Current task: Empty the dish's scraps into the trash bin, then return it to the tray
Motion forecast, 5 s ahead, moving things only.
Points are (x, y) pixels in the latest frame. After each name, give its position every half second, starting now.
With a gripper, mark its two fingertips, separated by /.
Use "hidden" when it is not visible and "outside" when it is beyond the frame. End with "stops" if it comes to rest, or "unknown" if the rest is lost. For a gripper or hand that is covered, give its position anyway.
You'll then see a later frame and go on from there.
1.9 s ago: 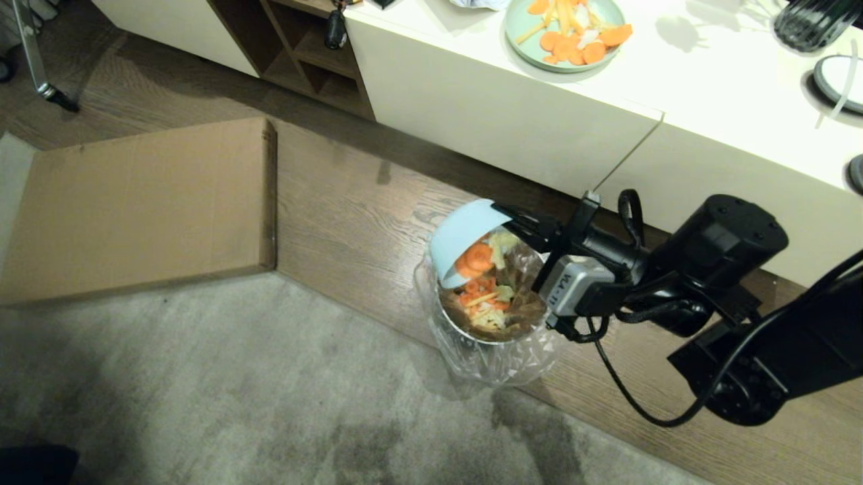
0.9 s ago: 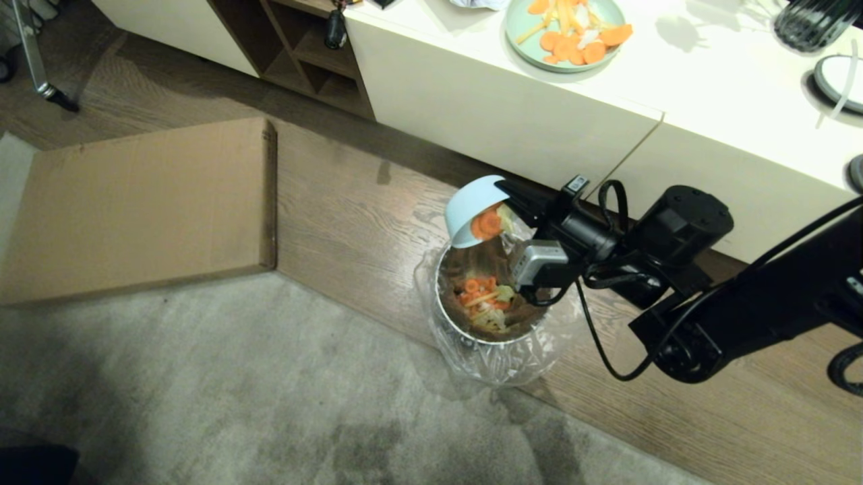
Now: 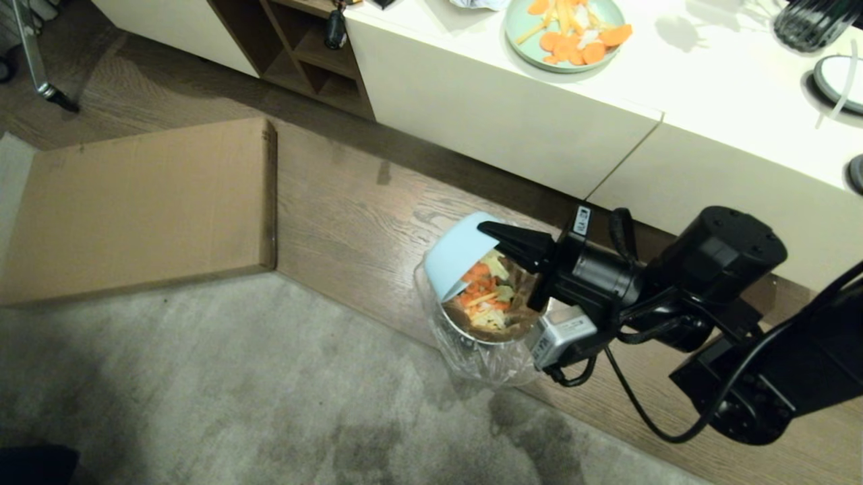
light blue bowl: (465, 256) (463, 231) (460, 230) (457, 231) (455, 232) (471, 219) (509, 197) (542, 206) (595, 238) (697, 305) (768, 381)
robot's right gripper: (478, 228)/(479, 226) (478, 198)/(480, 195) (468, 194)/(469, 191) (471, 195)/(472, 192) (473, 202)/(475, 199) (487, 190)/(489, 187) (533, 148)/(535, 145) (566, 170)/(567, 168) (629, 217)/(632, 216) (738, 302)/(741, 301) (826, 406)/(829, 406)

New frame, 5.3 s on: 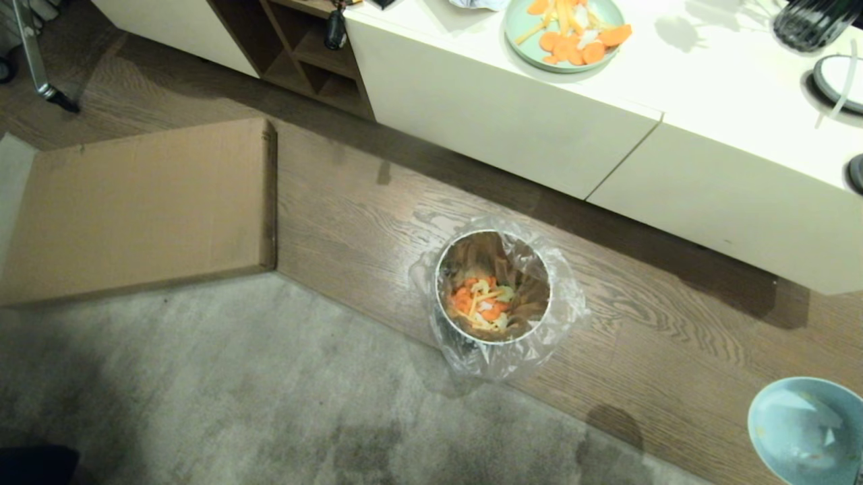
light blue bowl: (813, 432) (824, 461) (834, 484) (838, 484) stops

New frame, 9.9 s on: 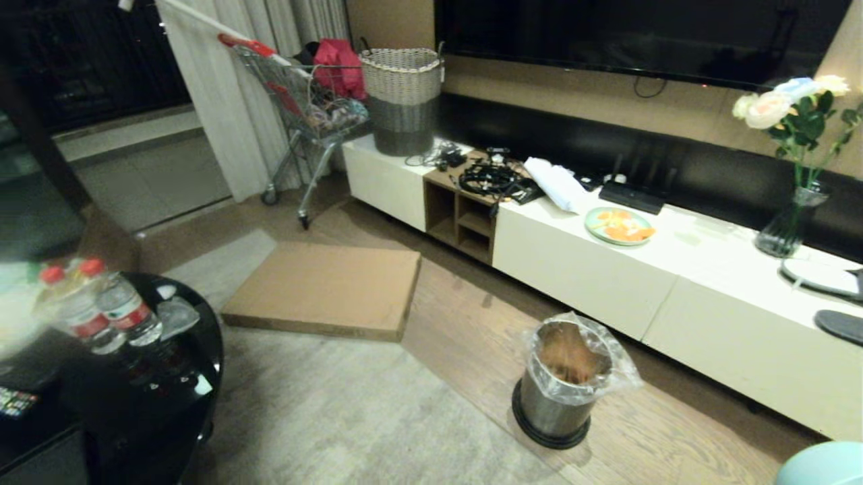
light blue bowl: (845, 484) (845, 484) (845, 484) (845, 484) (845, 484) (845, 484) (845, 484) (845, 484) (845, 484) (852, 484) (856, 466)

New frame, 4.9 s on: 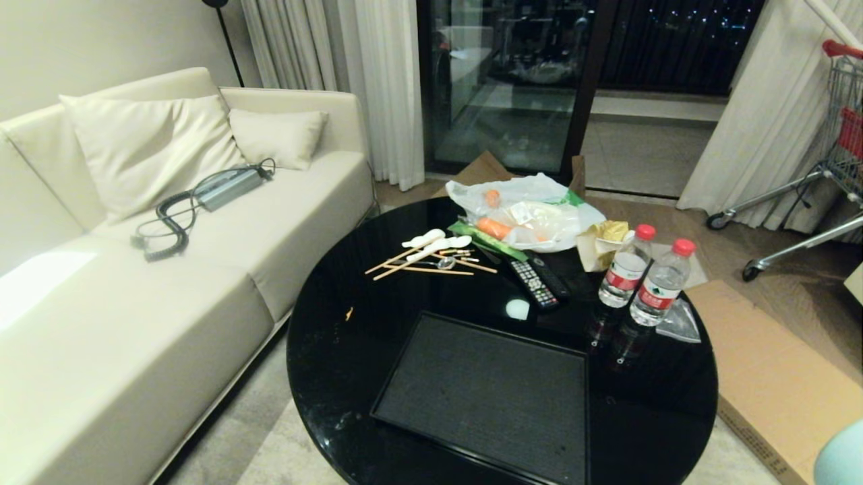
light blue bowl: (862, 484) (836, 415) (728, 392) (600, 363) (519, 358) (504, 365) (500, 371) (502, 375) stops
robot's right gripper: outside outside (752, 357)/(754, 356) (623, 344)/(625, 344) (549, 353)/(551, 353) (535, 368)/(537, 369) (530, 378)/(532, 379) (534, 381)/(536, 381) (534, 383)/(536, 383) (528, 383)/(543, 386) (516, 375)/(555, 384)

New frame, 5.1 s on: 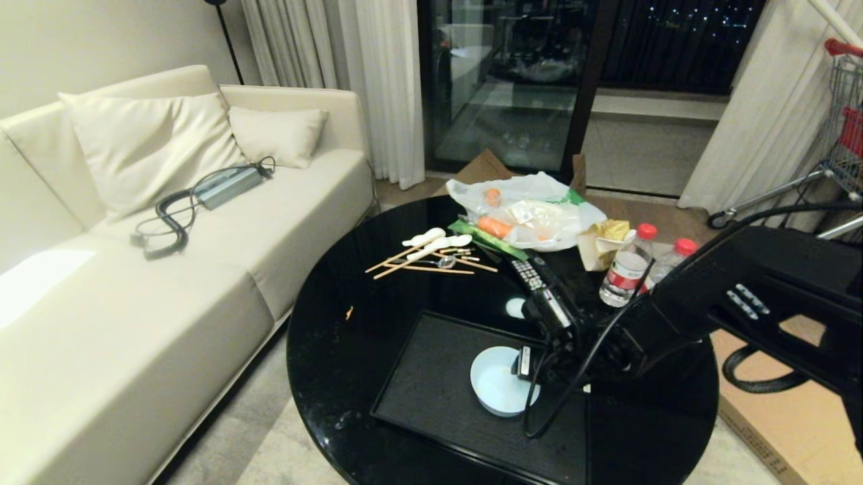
robot's right gripper: (514, 370)/(557, 380) (517, 340)/(569, 350) (530, 325)/(577, 325) (565, 295)/(567, 295) (626, 276)/(628, 276) (688, 301)/(690, 301) (775, 320)/(777, 320) outside outside outside outside

